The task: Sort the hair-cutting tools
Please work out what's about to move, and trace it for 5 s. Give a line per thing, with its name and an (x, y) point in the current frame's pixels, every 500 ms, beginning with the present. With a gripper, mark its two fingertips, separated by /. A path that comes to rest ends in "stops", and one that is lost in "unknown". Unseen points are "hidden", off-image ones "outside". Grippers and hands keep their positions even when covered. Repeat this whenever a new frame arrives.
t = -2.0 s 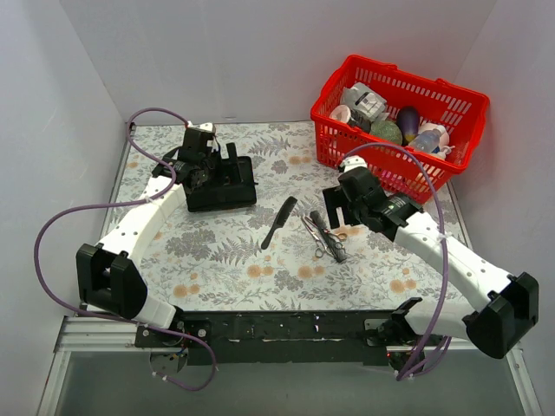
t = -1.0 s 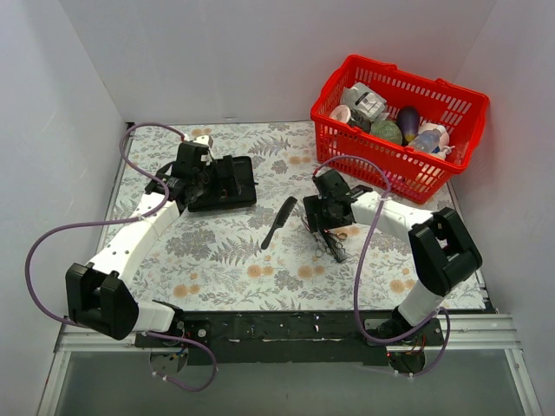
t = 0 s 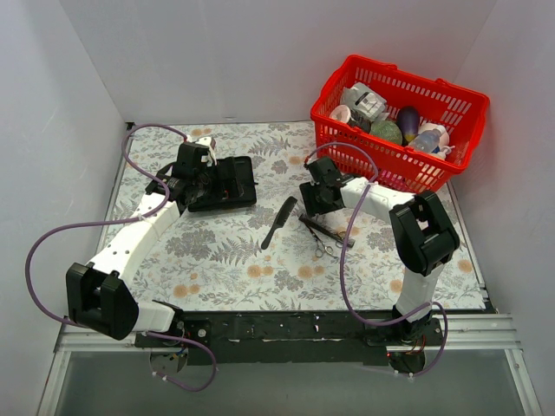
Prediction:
black zip tool case: (221, 184) (221, 184) (221, 184) (221, 184) (221, 184) (221, 184) (221, 184) (221, 184) (221, 184) (228, 213) (231, 221)
straight black comb: (326, 231) (325, 232) (326, 232) (325, 233) (322, 232) (320, 221) (304, 221) (313, 227) (314, 232) (312, 236) (307, 227)
robot's left gripper: (212, 196)/(242, 190) (213, 196)/(242, 191) (213, 196)/(243, 191) (214, 196)/(243, 191) (214, 197)/(244, 191) (215, 197)/(244, 191) (206, 180)/(234, 169) (204, 146)/(228, 135) (210, 159)/(234, 152) (215, 188)/(241, 182) (223, 180)/(249, 171)
robot's right gripper: (310, 214)/(326, 210) (306, 215)/(321, 210) (299, 226)/(314, 217) (303, 220)/(311, 214) (305, 218)/(311, 214) (302, 199)/(308, 195) (286, 198)/(293, 194) (291, 203)/(298, 198) (292, 208)/(299, 203) (291, 212)/(298, 207) (290, 199)/(298, 196)

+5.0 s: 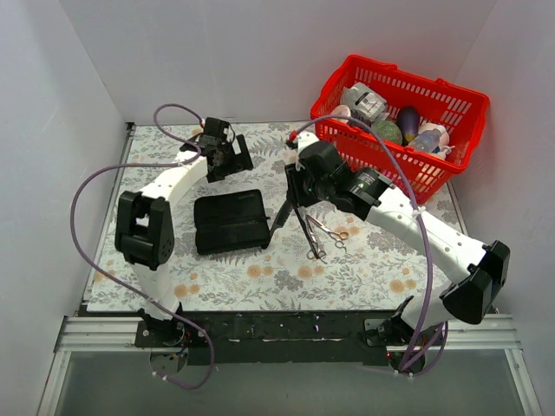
straight black comb: (306, 226) (293, 166) (277, 180) (265, 180) (258, 181) (256, 178) (254, 176) (261, 179) (287, 197) (294, 233) (292, 248)
robot's left gripper: (224, 178)/(250, 168) (243, 182)/(261, 171) (259, 197)/(267, 193) (262, 203)/(269, 200) (254, 191)/(265, 188) (250, 195)/(261, 191) (253, 193)/(255, 192) (258, 193)/(258, 193) (267, 218)/(267, 219) (263, 253)/(263, 254) (263, 261)/(263, 261)
robot's right gripper: (289, 195)/(297, 192) (290, 134)/(298, 136) (271, 148)/(278, 151) (261, 147)/(268, 149) (262, 154)/(270, 158) (262, 147)/(269, 152) (261, 145)/(268, 149) (251, 144)/(277, 153) (320, 187)/(345, 171) (318, 235)/(331, 211) (312, 244)/(315, 222)

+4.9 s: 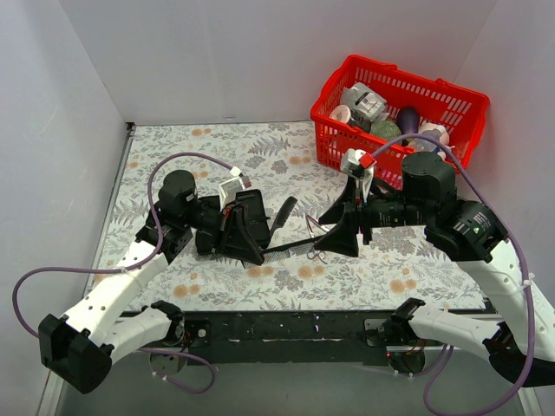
straight black comb: (292, 248) (292, 248) (293, 246) (294, 240) (292, 230) (291, 221) (287, 215) (278, 217) (270, 220) (261, 234) (257, 235)
robot's left gripper: (263, 260)/(263, 261) (263, 261)/(263, 261) (265, 259)/(264, 259) (266, 257)/(265, 258) (277, 203)/(286, 212) (216, 212)/(241, 201) (207, 238)/(230, 224) (208, 252)/(230, 238) (207, 251)/(228, 236) (206, 248)/(226, 232) (204, 246)/(224, 230)
robot's right gripper: (313, 244)/(318, 221) (312, 248)/(312, 228) (309, 246)/(310, 235) (309, 241)/(309, 241) (307, 241)/(307, 241) (313, 216)/(313, 216) (301, 210)/(301, 210) (296, 211)/(296, 211) (292, 214)/(292, 214) (287, 224)/(287, 224) (284, 228)/(284, 228)

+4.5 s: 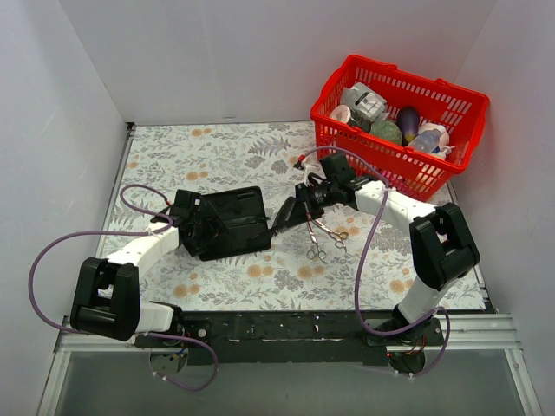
straight black comb: (260, 235) (257, 235) (254, 236) (252, 237) (250, 237) (244, 236) (240, 235) stops
robot's right gripper: (287, 224)/(287, 224) (284, 228)/(284, 228) (281, 222)/(281, 222) (281, 230)/(281, 230) (279, 228)/(279, 228) (267, 235)/(267, 235) (257, 238)/(257, 238) (254, 238)/(254, 238) (250, 239)/(250, 239) (250, 239)/(250, 239) (239, 235)/(252, 238)

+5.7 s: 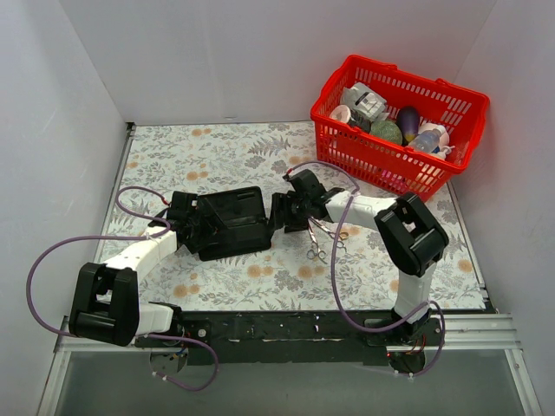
black comb with handle: (278, 223) (278, 223) (278, 223) (278, 223) (278, 223) (279, 223) (285, 235) (292, 283) (299, 316) (302, 326) (303, 328)
robot's left gripper: (207, 243)/(226, 227) (207, 243)/(226, 227) (202, 203)/(225, 185) (199, 208)/(222, 190) (200, 214)/(224, 196) (198, 215)/(222, 198) (198, 218)/(222, 201) (200, 224)/(223, 205) stops
robot's right gripper: (267, 230)/(285, 230) (280, 204)/(305, 202) (280, 203)/(306, 204) (273, 204)/(298, 207) (278, 207)/(301, 211) (280, 209)/(293, 211) (286, 220)/(295, 220) (285, 272)/(294, 269) (289, 302)/(304, 296) (295, 312)/(316, 303) (294, 328)/(316, 320)

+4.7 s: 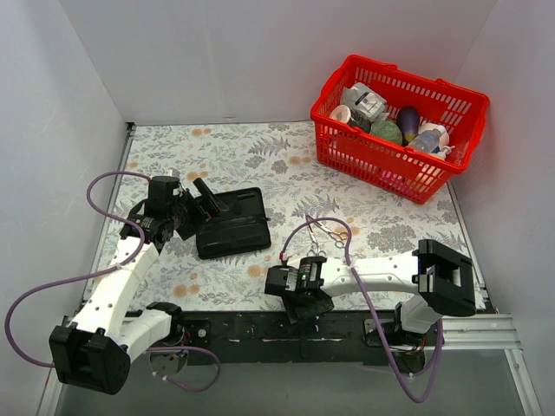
black comb with handle: (303, 328) (303, 329) (303, 328) (302, 323) (299, 255) (285, 195) (270, 175) (257, 158) (259, 159) (262, 158) (274, 165)
robot's left gripper: (203, 225)/(226, 207) (205, 224)/(228, 207) (207, 224)/(230, 207) (208, 223)/(231, 206) (213, 204)/(235, 188) (240, 214)/(251, 206) (243, 202)/(253, 202) (260, 200)/(271, 200) (256, 188)/(263, 188) (259, 189)/(260, 189) (265, 196)/(266, 197)
robot's right gripper: (299, 321)/(320, 312) (292, 329)/(313, 321) (298, 329)/(304, 327) (301, 324)/(301, 324) (298, 266)/(298, 266) (278, 170)/(278, 170) (265, 168)/(265, 168) (253, 172)/(253, 172) (255, 174)/(255, 174) (255, 175)/(255, 175) (273, 191)/(299, 191)

